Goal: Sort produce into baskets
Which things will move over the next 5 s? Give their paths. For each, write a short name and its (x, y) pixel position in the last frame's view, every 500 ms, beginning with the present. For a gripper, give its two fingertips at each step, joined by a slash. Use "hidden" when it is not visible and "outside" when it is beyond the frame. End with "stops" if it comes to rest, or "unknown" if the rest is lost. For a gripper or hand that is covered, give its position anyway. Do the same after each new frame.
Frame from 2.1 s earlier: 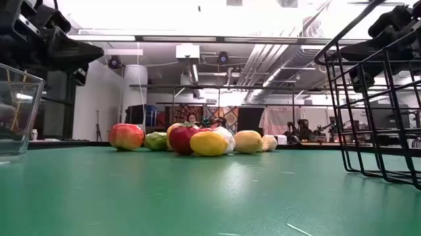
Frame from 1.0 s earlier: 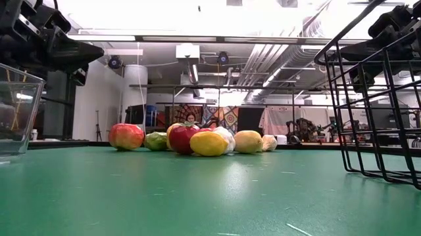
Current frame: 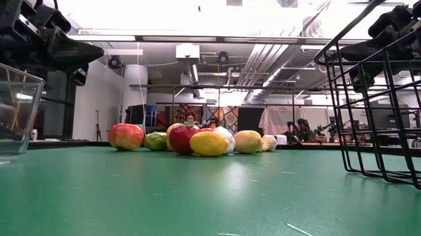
robot's right gripper: (341, 55)/(341, 55) (341, 55)/(341, 55) (341, 55)/(341, 55) (341, 55)/(341, 55) (341, 55)/(341, 55) (341, 55)/(341, 55) (328, 23)/(328, 23) (276, 84)/(286, 96) (244, 131)/(263, 138) (248, 152)/(261, 153) (282, 78)/(287, 79)

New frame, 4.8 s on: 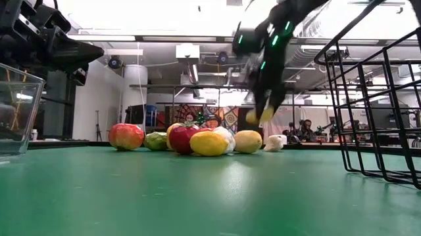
pale yellow oval fruit: (247, 142) (247, 142) (247, 142) (247, 142) (245, 142) (243, 133) (223, 99) (123, 30) hidden hidden hidden
small elongated yellow vegetable: (260, 115) (297, 0) hidden hidden hidden hidden hidden hidden hidden hidden hidden
robot's right gripper: (260, 120)/(266, 120) outside outside outside/(325, 12) (245, 120)/(262, 125) (233, 146)/(249, 147) (224, 88)/(234, 94) outside/(129, 15) outside outside (199, 27)/(217, 41)

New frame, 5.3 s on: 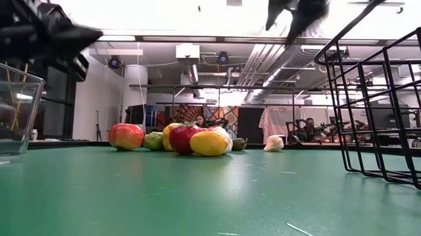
dark red tomato: (185, 139) (185, 139) (185, 139) (181, 139) (170, 138) (158, 137) (163, 138) (182, 138) (191, 138) stops
yellow starfruit: (209, 144) (209, 144) (208, 143) (199, 131) (158, 70) (118, 9) (3, 0) hidden hidden hidden hidden
large white garlic bulb: (218, 140) (218, 140) (218, 140) (218, 140) (218, 140) (218, 140) (218, 140) (218, 140) (225, 128) (240, 99) (255, 69)
robot's left gripper: (101, 32)/(101, 32) (139, 42)/(139, 32) (212, 96)/(212, 88) (211, 145)/(208, 154) (200, 134)/(199, 138) (127, 19)/(120, 3) outside (64, 26)/outside (93, 29)/(93, 9) (94, 30)/(94, 10) (102, 28)/(106, 12)
robot's right gripper: (269, 34)/(287, 51) (278, 60)/(295, 83) (281, 35)/(288, 59) (288, 27)/(299, 52) (284, 30)/(298, 53) (282, 28)/(295, 52) (282, 27)/(295, 51) (239, 50)/(257, 76) (214, 130)/(241, 139) (214, 150)/(240, 153) (225, 126)/(238, 127)

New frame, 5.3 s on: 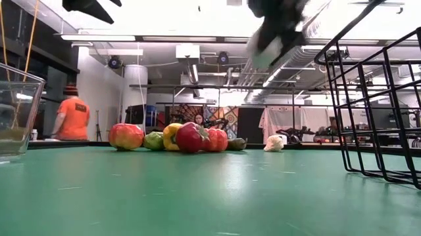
red-yellow apple: (126, 137) (126, 137) (126, 137) (126, 137) (127, 137) (129, 138) (132, 138) stops
large white garlic bulb: (264, 51) (336, 96) (407, 141) hidden hidden hidden hidden hidden hidden hidden hidden
robot's left gripper: (116, 22)/(124, 6) (153, 3)/outside (157, 38)/(164, 23) (123, 108)/(133, 107) (123, 128)/(134, 128) (125, 135)/(137, 134) (129, 134)/(133, 134) (135, 110)/(135, 110) (136, 103)/(138, 100) (124, 119)/(130, 113) (133, 136)/(142, 134)
robot's right gripper: (262, 55)/(270, 66) outside outside outside/(387, 37) (353, 5)/(365, 44) (347, 6)/(360, 44) (341, 9)/(356, 44) (342, 8)/(354, 44) (342, 8)/(354, 44) (330, 12)/(348, 46) (318, 15)/(339, 48)

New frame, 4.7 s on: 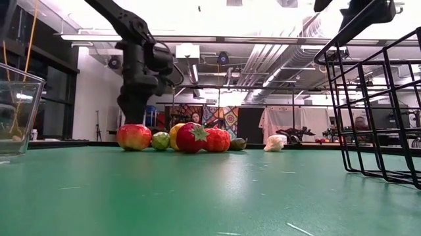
red-yellow apple: (134, 137) (135, 138) (131, 134) (126, 130) (236, 133) (331, 137) (362, 140) (369, 141) (329, 123) (180, 44) (36, 8)
robot's left gripper: (133, 127)/(141, 123) (132, 139)/(141, 138) (131, 130)/(136, 130) (128, 120)/(132, 119) (95, 22)/(95, 22) (96, 17)/(96, 5) (96, 34)/(98, 5) (101, 37)/(104, 10) (115, 18)/outside outside outside
robot's right gripper: (320, 14)/(340, 47) (318, 15)/(339, 48) (320, 16)/(339, 48) (319, 15)/(339, 48) (304, 30)/(318, 56) (307, 67)/(325, 81) (335, 111)/(361, 116) (350, 147)/(385, 149) (306, 117)/(327, 126) (181, 23)/(193, 52) outside/(16, 6)

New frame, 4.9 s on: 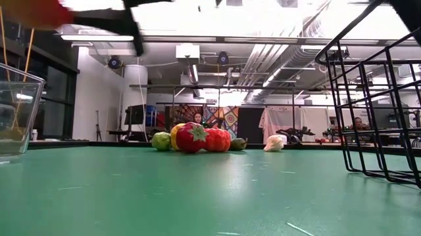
dark red tomato: (191, 138) (191, 138) (191, 138) (191, 138) (191, 138) (191, 138) (179, 103) (167, 68) hidden hidden (1, 90)
robot's left gripper: outside outside outside outside (172, 15)/outside (184, 118)/(196, 117) (184, 147)/(194, 149) (169, 85)/(171, 77) outside outside outside
robot's right gripper: outside/(52, 12) outside outside (110, 37)/(129, 65) (253, 59)/(261, 84) (286, 44)/(296, 74) (280, 49)/(294, 78) (278, 49)/(293, 78) stops

